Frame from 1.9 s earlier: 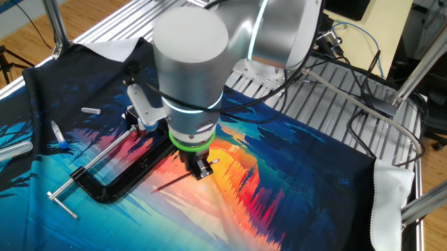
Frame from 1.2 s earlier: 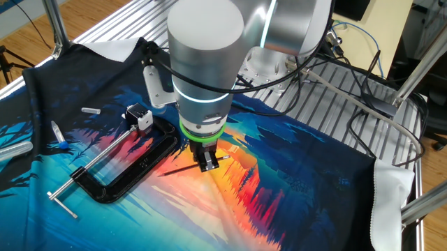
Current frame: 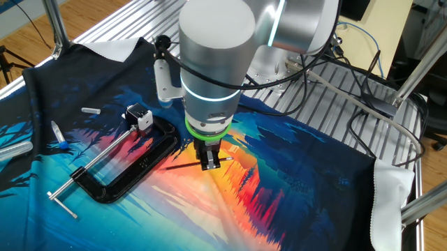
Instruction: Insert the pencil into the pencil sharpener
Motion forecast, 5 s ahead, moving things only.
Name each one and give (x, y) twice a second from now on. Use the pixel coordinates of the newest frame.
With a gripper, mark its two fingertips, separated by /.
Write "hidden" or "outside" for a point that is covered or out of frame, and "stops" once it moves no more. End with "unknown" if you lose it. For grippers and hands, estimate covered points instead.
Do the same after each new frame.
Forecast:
red pencil: (197, 164) (197, 163) (200, 158) (200, 149) (201, 144) (197, 145) (192, 145) (187, 146) stops
gripper: (205, 162)/(205, 160) (205, 163)/(205, 161) (207, 158)/(207, 156) (208, 150)/(209, 148) (207, 145)/(208, 143) (202, 147)/(203, 146) (197, 149)/(198, 147) (193, 148)/(193, 147) stops

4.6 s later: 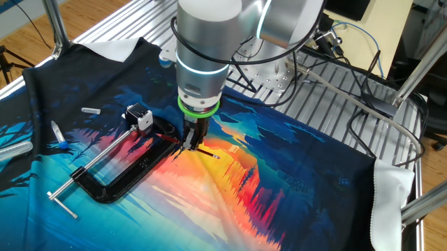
red pencil: (188, 146) (186, 144) (185, 143) (184, 141) (183, 140) (183, 139) (183, 139) (184, 139) (182, 136) (181, 134) (179, 131)
gripper: (193, 147)/(194, 146) (193, 148)/(194, 147) (192, 148)/(193, 146) (190, 142)/(191, 141) (189, 142)/(190, 141) (189, 142)/(190, 141) (189, 142)/(190, 140) (189, 141)/(191, 139) (191, 138)/(192, 137) (187, 135)/(188, 134) (182, 130)/(183, 128)

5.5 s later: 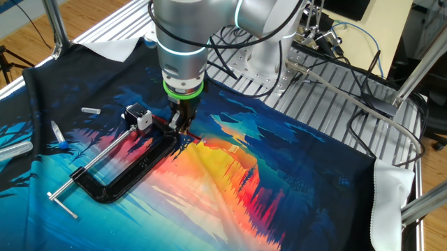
red pencil: (177, 128) (179, 133) (181, 137) (181, 136) (178, 138) (177, 139) (175, 139) (174, 138) (175, 136) (173, 137) (170, 136)
gripper: (183, 130)/(184, 128) (188, 132)/(189, 131) (185, 140)/(186, 139) (186, 138)/(186, 136) (183, 141)/(184, 139) (181, 140)/(182, 139) (179, 140)/(179, 138) (178, 139)/(179, 138) (180, 137)/(181, 136) (178, 138)/(179, 137) (174, 135)/(175, 134)

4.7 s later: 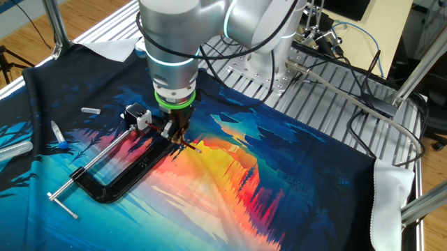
red pencil: (172, 137) (169, 135) (165, 133) (163, 132) stops
gripper: (177, 138)/(178, 137) (172, 135)/(173, 134) (169, 134)/(170, 133) (167, 134)/(168, 132) (167, 133)/(168, 132) (166, 134)/(168, 132) (164, 135)/(172, 125) (180, 127)/(183, 120) (189, 121)/(189, 121) (194, 121)/(194, 121) (197, 120)/(197, 120)

